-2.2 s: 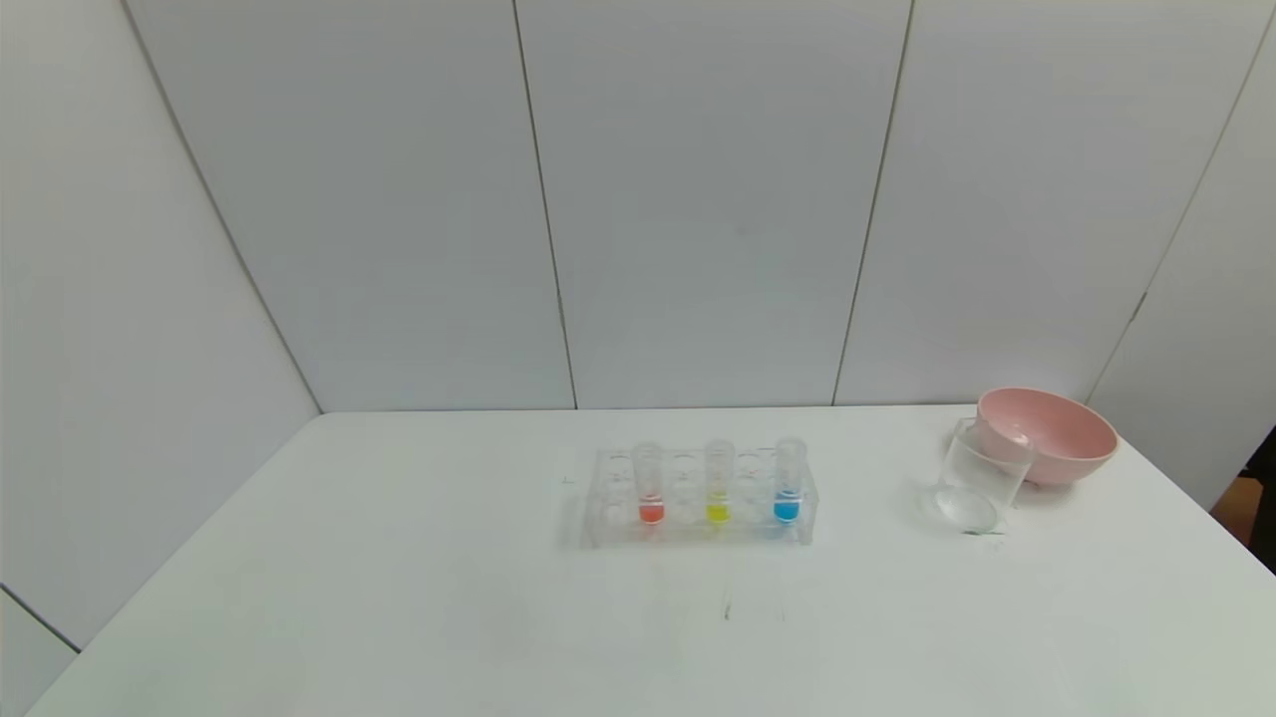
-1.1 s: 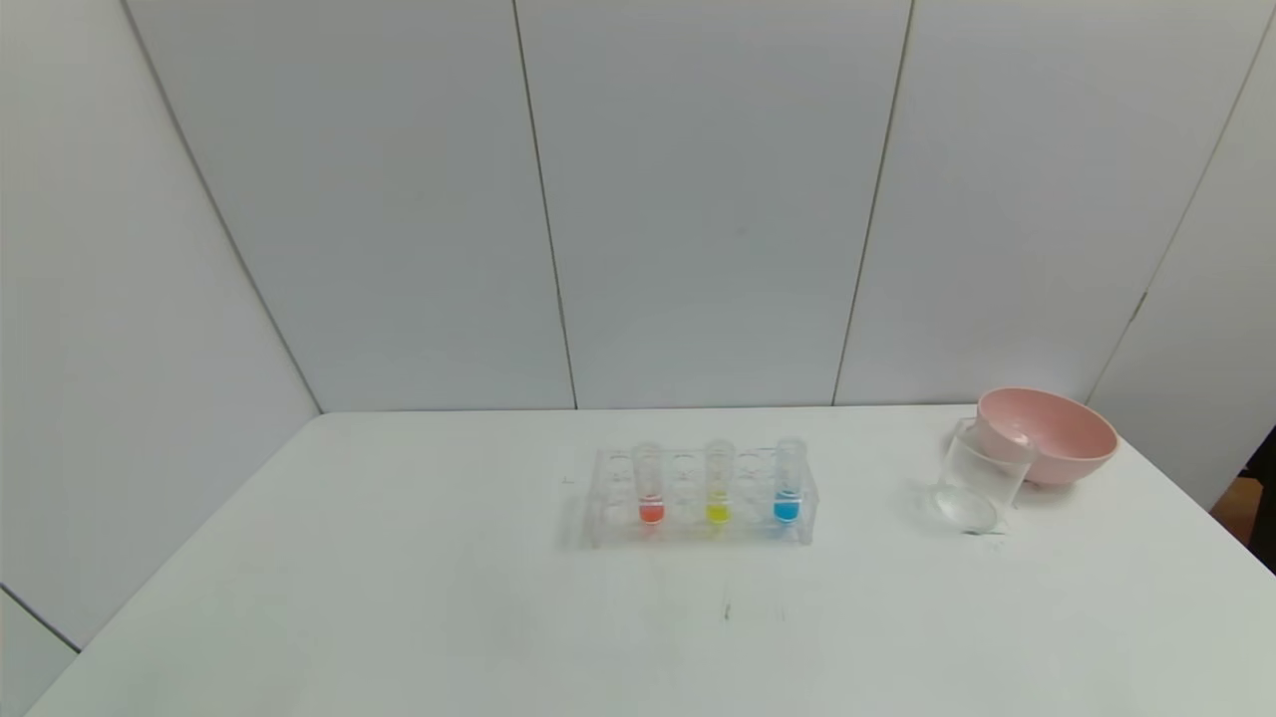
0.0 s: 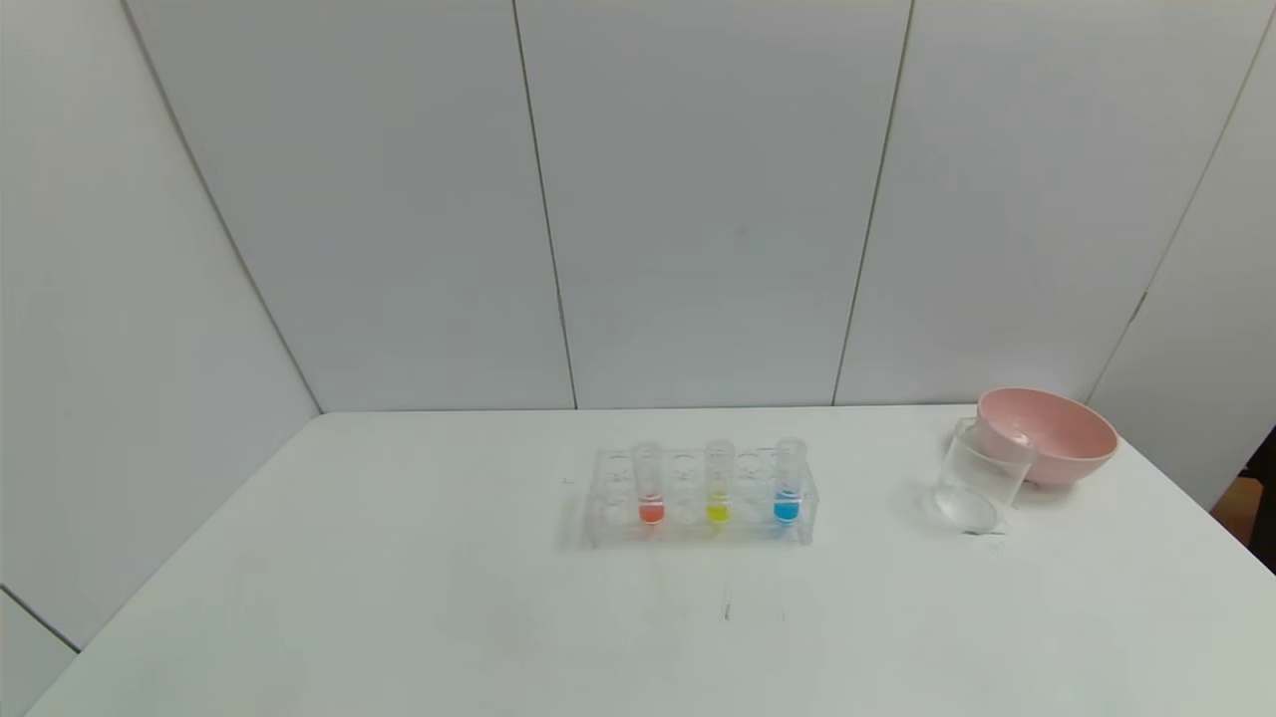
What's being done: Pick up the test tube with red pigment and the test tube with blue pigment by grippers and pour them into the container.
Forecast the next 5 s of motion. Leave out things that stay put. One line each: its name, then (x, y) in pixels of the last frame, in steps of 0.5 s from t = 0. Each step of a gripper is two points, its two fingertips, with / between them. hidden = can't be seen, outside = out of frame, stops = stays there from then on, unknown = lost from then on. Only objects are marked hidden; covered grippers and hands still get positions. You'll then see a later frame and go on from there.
robot's right gripper: outside outside outside (1113, 556)/(1203, 530) (930, 544)/(1037, 521) (783, 506)/(902, 494) (656, 497)/(772, 483) (604, 518)/(715, 498) (591, 497)/(692, 484) (604, 483)/(697, 473) (605, 474)/(695, 466)

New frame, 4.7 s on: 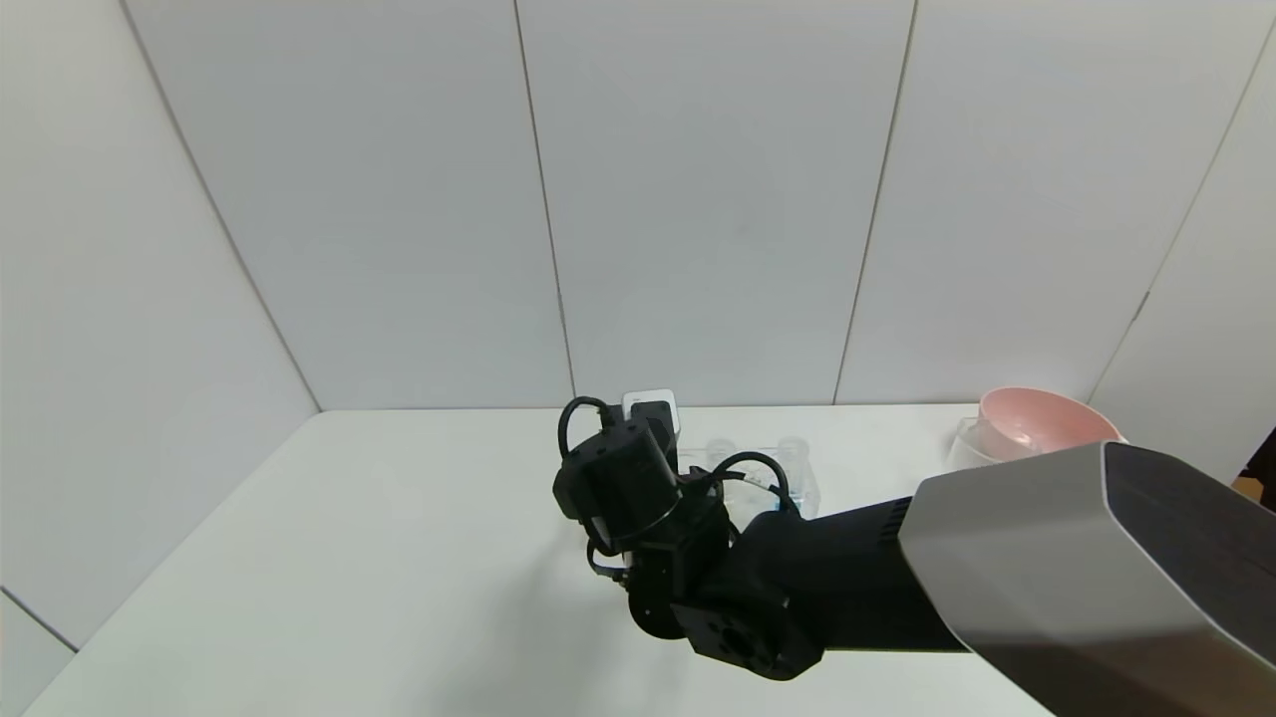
test tube with red pigment: hidden hidden hidden hidden hidden hidden hidden hidden hidden (774, 542) (884, 533)
robot's right gripper: (604, 477)/(695, 469) (605, 472)/(694, 464) (603, 470)/(688, 462) (634, 469)/(660, 467) (635, 467)/(659, 465) (638, 453)/(663, 449) (634, 429)/(660, 425) (633, 425)/(660, 421) (632, 443)/(660, 438) (689, 509)/(718, 497) (854, 536)/(883, 521)

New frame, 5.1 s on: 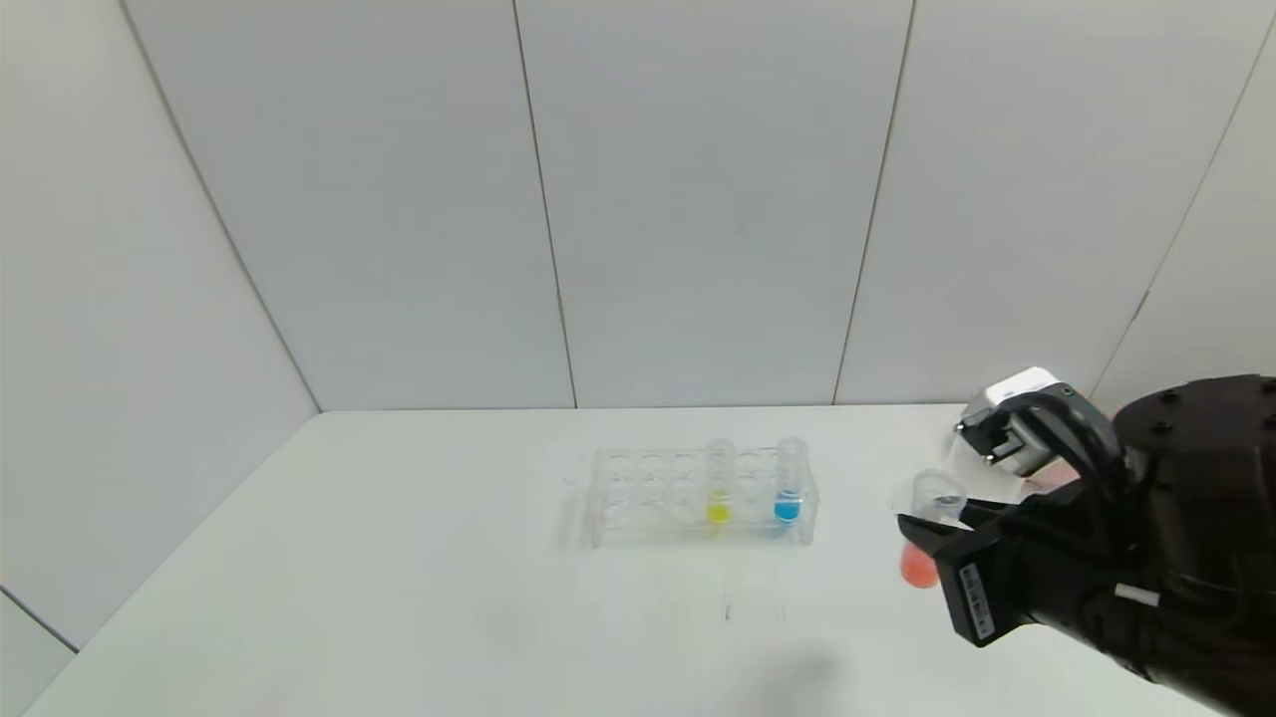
test tube with red pigment: (929, 530) (1066, 485) (1105, 460) (1138, 437) (1091, 398) (1041, 408) (1042, 412) (1066, 418) (1083, 410) (1098, 404) (1114, 399)
robot's right gripper: (901, 523)/(930, 509) (1044, 477)/(1074, 471) (1143, 461)/(1173, 457) (1139, 429)/(1169, 424) (1074, 389)/(1100, 382) (1030, 400)/(1052, 392) (1030, 407)/(1052, 396) (1052, 405)/(1071, 390) (1067, 413)/(1083, 395) (1080, 407)/(1091, 385) (1096, 417)/(1099, 392)

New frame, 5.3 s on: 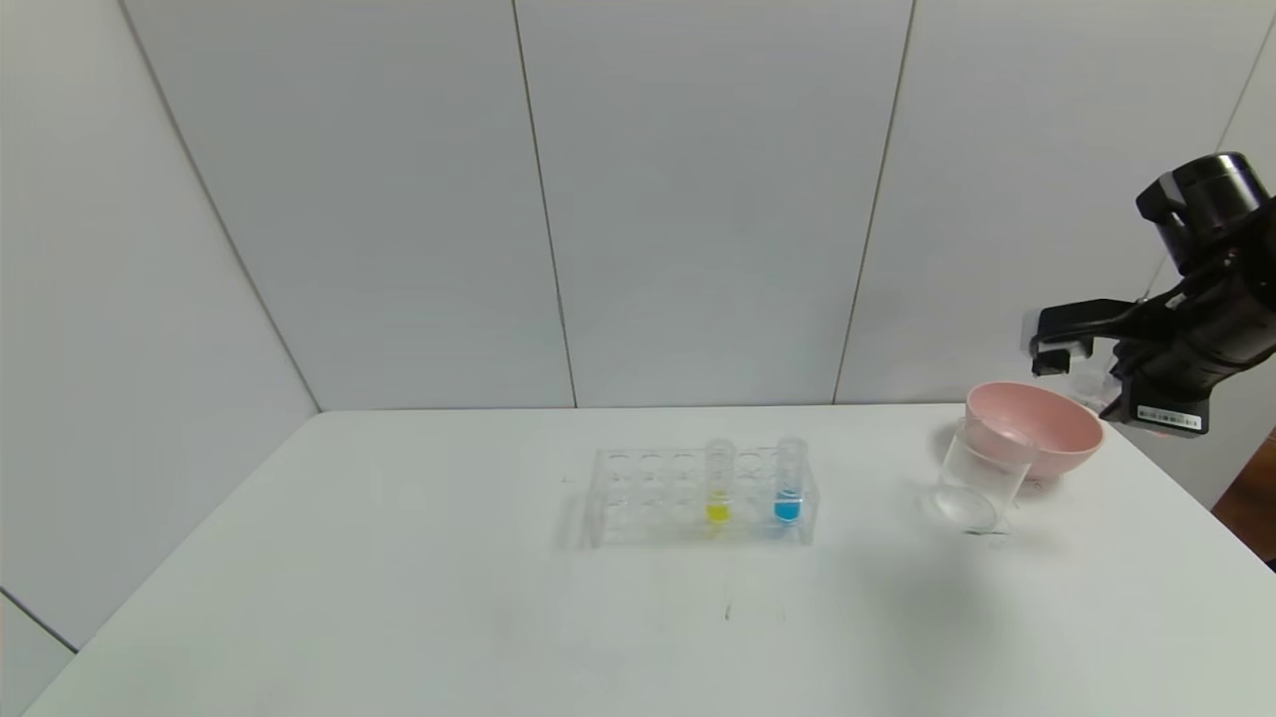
test tube with red pigment: (1122, 396) (1113, 395) (1108, 393) (1104, 391) (1093, 394) (1092, 389) (1101, 373) (1108, 363) (1113, 355) (1090, 361) (1068, 360)
robot's right gripper: (1109, 412)/(1110, 387) (1108, 413)/(1105, 388) (1094, 404)/(1090, 380) (1088, 403)/(1081, 379) (1080, 409)/(1072, 385) (1080, 404)/(1070, 381) (1086, 389)/(1074, 366) (1083, 370)/(1068, 347) (1100, 366)/(1086, 343) (1069, 385)/(1067, 360) (1033, 361)/(1049, 344)

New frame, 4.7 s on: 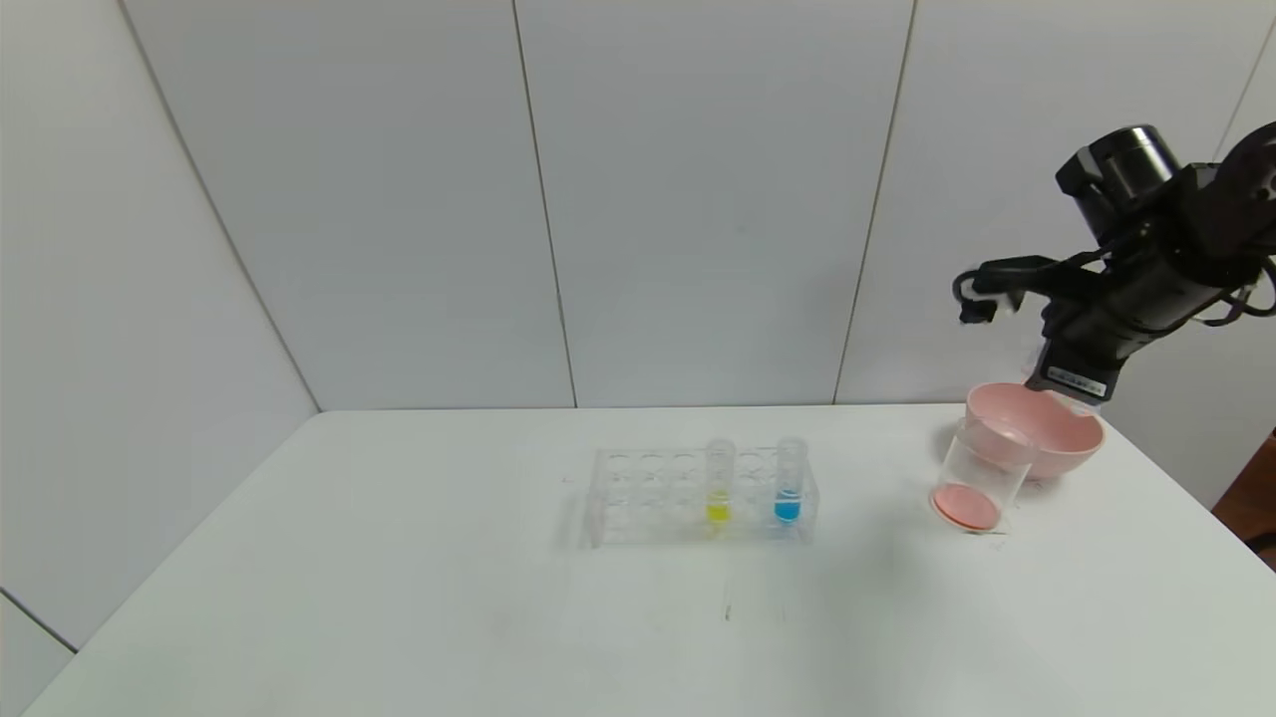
test tube with red pigment: (1063, 372) (1072, 350) (1126, 297) (1113, 325) (1077, 372) (1058, 400) (1039, 421) (1027, 438) (1027, 438) hidden hidden
robot's right gripper: (1034, 382)/(1043, 360) (1053, 335)/(1073, 325) (1121, 261)/(1146, 257) (1108, 314)/(1132, 312) (1068, 362)/(1090, 360) (1059, 377)/(1081, 375) (1037, 377)/(1090, 375) (1034, 367)/(1103, 363) (1023, 379)/(1111, 378) (954, 434)/(1061, 428) (863, 490)/(986, 485)

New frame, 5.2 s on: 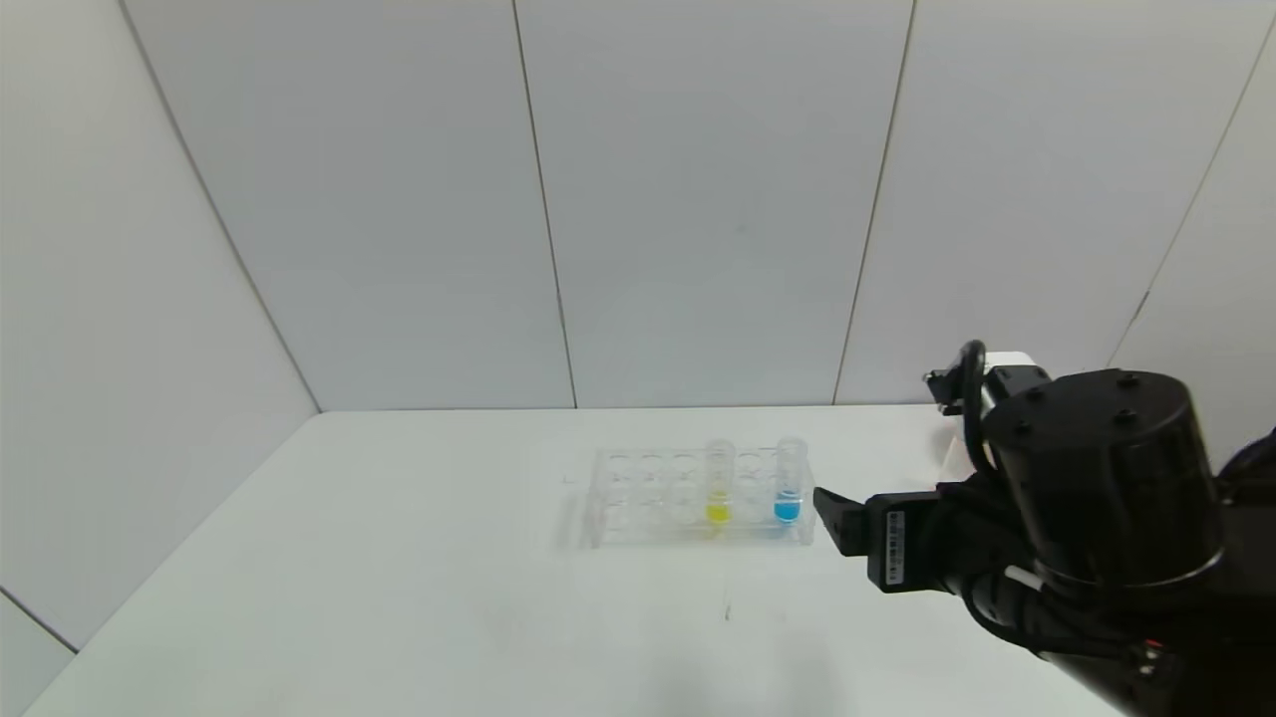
test tube with blue pigment: (790, 484) (790, 484) hidden hidden (790, 484) (790, 484) (790, 484) (794, 464) (799, 445) (804, 427) (805, 432)
robot's right gripper: (825, 494)/(943, 489) (757, 475)/(861, 470) (752, 464)/(846, 463) (744, 468)/(835, 466) (756, 461)/(846, 460) (773, 463)/(821, 462) (783, 463)/(807, 463) (784, 454)/(808, 452) (797, 413)/(822, 411) (799, 405)/(825, 404) (823, 425)/(848, 419)

